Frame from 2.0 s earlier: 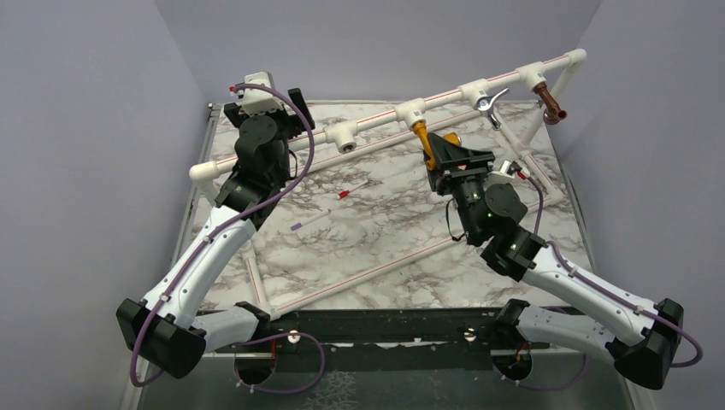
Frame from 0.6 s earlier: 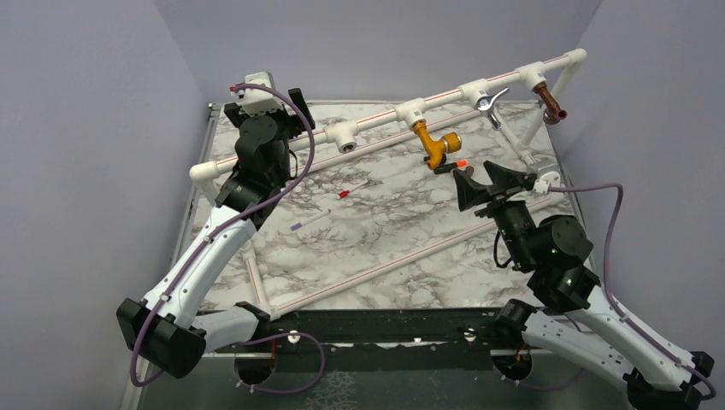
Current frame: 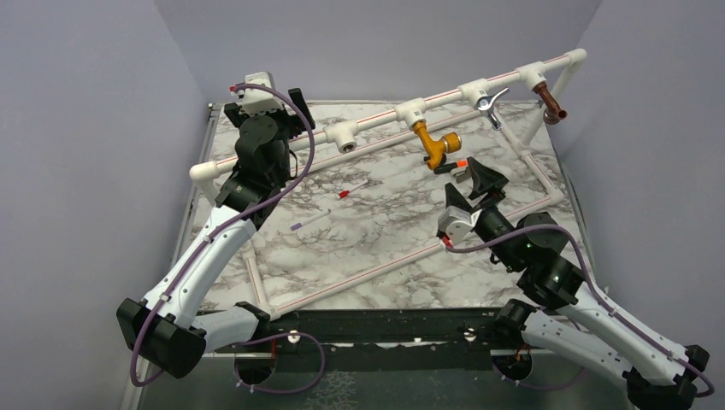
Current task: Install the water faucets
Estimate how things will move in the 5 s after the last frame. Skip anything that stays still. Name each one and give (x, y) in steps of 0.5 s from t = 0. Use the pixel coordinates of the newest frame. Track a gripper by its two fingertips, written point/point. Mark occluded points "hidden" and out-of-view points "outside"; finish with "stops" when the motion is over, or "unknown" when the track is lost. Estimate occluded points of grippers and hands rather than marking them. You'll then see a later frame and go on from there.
robot's right gripper: (446, 182)/(466, 158) (433, 157)/(445, 139) (422, 148)/(430, 132) (427, 135)/(430, 131) (423, 135)/(430, 129) (420, 136)/(430, 133) (424, 135)/(429, 138) (429, 136)/(428, 142) (428, 135)/(426, 141) (441, 130)/(432, 152) (456, 135)/(452, 156)

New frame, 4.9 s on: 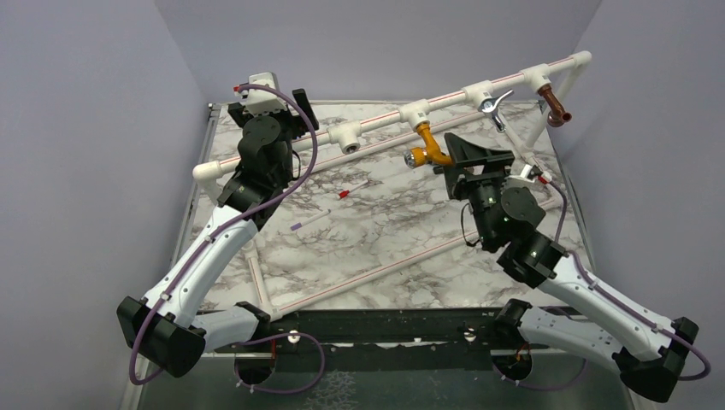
robot's right gripper: (450, 134)/(445, 156) (461, 152)/(482, 162) (449, 173)/(487, 154) (441, 173)/(464, 146) (428, 156)/(444, 134) (420, 148)/(430, 134) (422, 141)/(428, 135) (422, 139)/(433, 133) (428, 136)/(436, 137) (431, 136)/(430, 142) (432, 137)/(430, 144)

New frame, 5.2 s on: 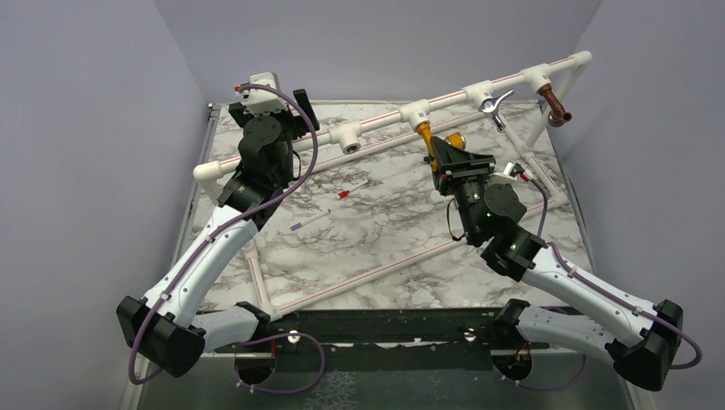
robot's right gripper: (435, 137)/(432, 147) (445, 139)/(441, 157) (451, 155)/(461, 168) (465, 164)/(494, 155) (448, 173)/(471, 150) (431, 158)/(441, 139) (425, 145)/(432, 130) (429, 134)/(433, 128) (425, 135)/(432, 129) (421, 136)/(430, 134) (425, 133)/(429, 137)

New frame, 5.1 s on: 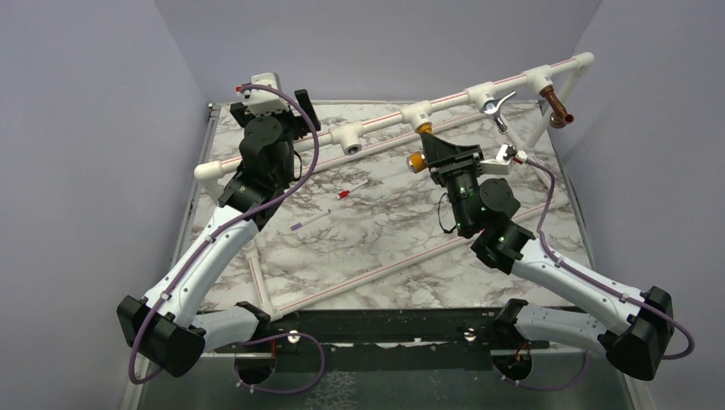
robot's right gripper: (427, 133)/(429, 138) (430, 133)/(428, 139) (439, 129)/(435, 146) (455, 135)/(455, 155) (455, 159)/(480, 164) (442, 177)/(476, 154) (436, 173)/(454, 148) (424, 155)/(433, 137) (424, 141)/(429, 134) stops

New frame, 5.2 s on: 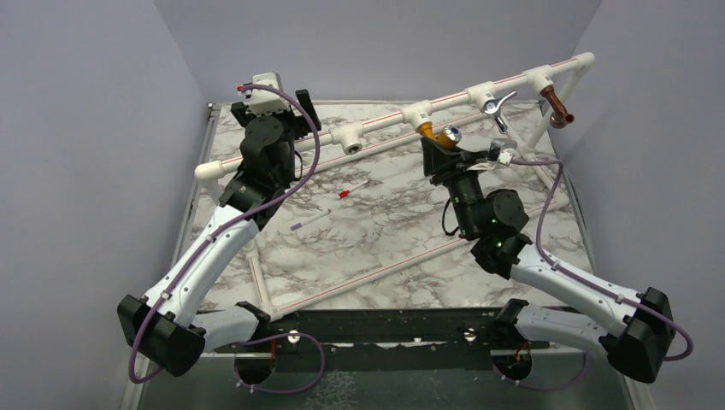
robot's right gripper: (426, 137)/(434, 137) (428, 138)/(431, 143) (427, 138)/(428, 146) (433, 133)/(440, 149) (432, 129)/(451, 139) (425, 133)/(439, 139) (427, 136)/(433, 140) (426, 138)/(430, 143) (427, 139)/(429, 145) (426, 140)/(432, 146) (436, 149)/(458, 151)

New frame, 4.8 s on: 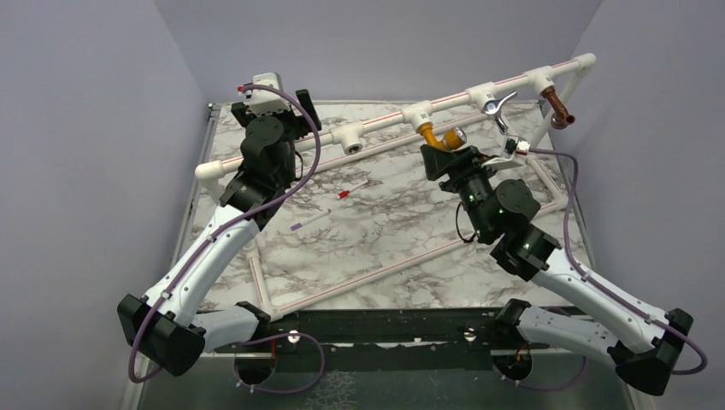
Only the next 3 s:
robot's left gripper: (273, 111)/(312, 104) (270, 109)/(309, 101) (272, 106)/(313, 100) (276, 83)/(320, 88) (298, 110)/(335, 136) (317, 149)/(345, 181) (308, 162)/(336, 197)
robot's right gripper: (425, 145)/(441, 150) (463, 160)/(492, 157) (475, 179)/(518, 171) (455, 190)/(495, 181) (474, 188)/(509, 191) (473, 190)/(505, 192) (468, 191)/(500, 191)

